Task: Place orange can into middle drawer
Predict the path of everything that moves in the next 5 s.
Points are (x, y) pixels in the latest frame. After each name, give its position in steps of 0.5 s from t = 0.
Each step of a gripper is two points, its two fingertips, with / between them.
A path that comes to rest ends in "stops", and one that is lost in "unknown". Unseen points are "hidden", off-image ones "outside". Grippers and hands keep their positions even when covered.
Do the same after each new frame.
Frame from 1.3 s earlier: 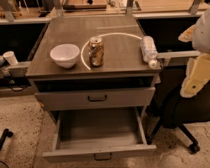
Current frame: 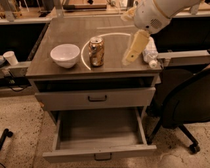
orange can: (96, 52) (96, 52) (96, 52) (96, 52) (95, 52) (95, 55) (95, 60) (99, 71) (104, 81) (110, 95) (115, 103)
robot gripper: (125, 63)/(122, 17) (105, 61)/(108, 22) (93, 60)/(101, 26) (87, 58)/(96, 31) (85, 55)/(91, 40) (86, 57)/(91, 41) (87, 64)/(92, 47) (92, 79)/(93, 58) (97, 88)/(98, 69) (103, 102)/(104, 85) (108, 111)/(110, 94)

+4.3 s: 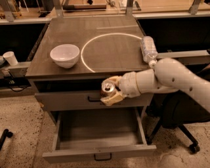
orange can: (108, 92) (113, 100) (114, 105) (113, 109) (112, 113) (112, 117) (112, 120) (111, 123) (110, 124) (108, 126) (108, 126)
robot gripper: (101, 100)/(103, 82) (106, 108)/(108, 91) (107, 113)/(109, 97) (107, 117)/(109, 101) (106, 121)/(108, 105) (106, 124)/(108, 109) (106, 127)/(108, 113) (106, 130)/(108, 116) (104, 131)/(106, 117) (103, 132)/(105, 119) (103, 133)/(104, 119)

